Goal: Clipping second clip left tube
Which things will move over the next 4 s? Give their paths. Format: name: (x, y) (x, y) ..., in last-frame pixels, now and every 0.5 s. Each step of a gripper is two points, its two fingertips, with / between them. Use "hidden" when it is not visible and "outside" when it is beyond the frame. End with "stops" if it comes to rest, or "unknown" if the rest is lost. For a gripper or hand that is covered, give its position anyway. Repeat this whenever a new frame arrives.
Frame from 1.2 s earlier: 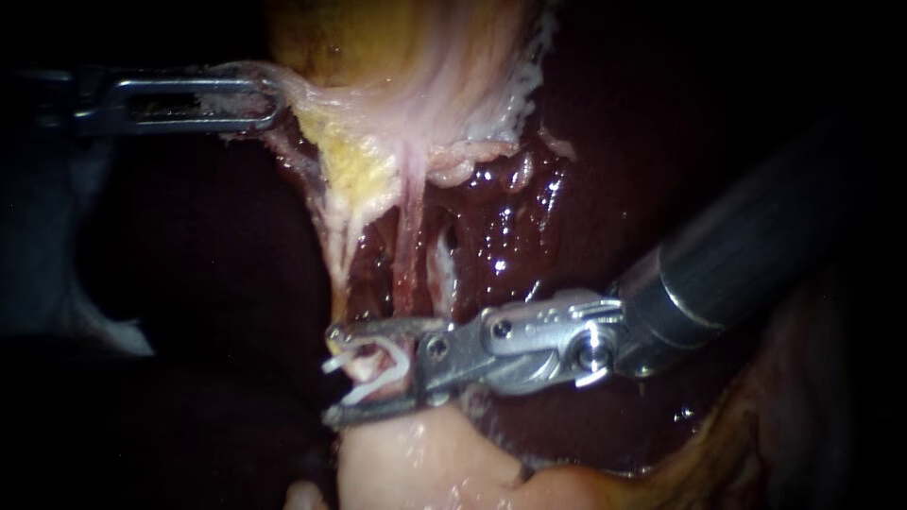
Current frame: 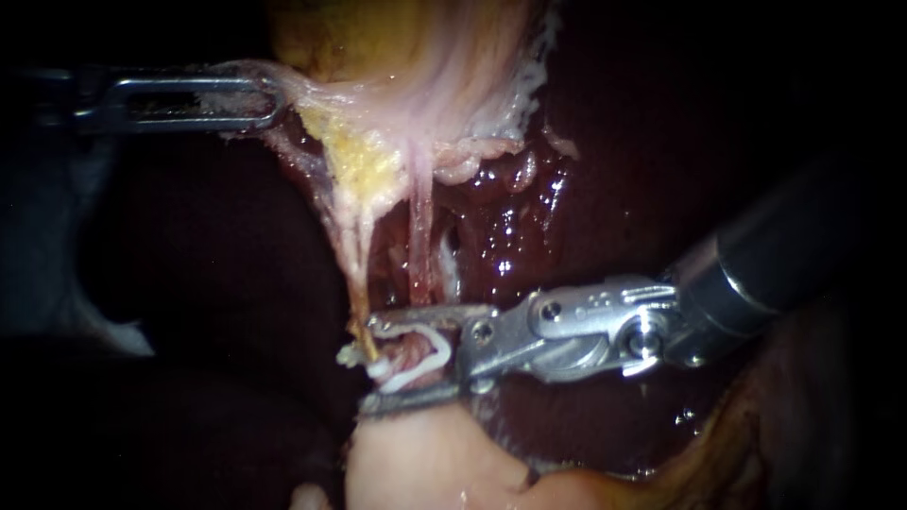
white surgical clip: (412, 357) (398, 353) (383, 350) (364, 348) (342, 359) (346, 378) (348, 390) (334, 387) (323, 385)
yellowish tissue tube: (359, 295) (355, 294) (351, 293) (348, 292) (348, 295) (350, 305) (350, 312) (344, 313) (339, 315)
right gripper: (370, 322)/(360, 408) (356, 319)/(345, 401) (343, 317)/(331, 395) (324, 316)/(311, 391) (300, 329)/(288, 402) (301, 347)/(289, 422) (300, 362)/(290, 430) (287, 373)/(283, 416) (276, 382)/(276, 404)

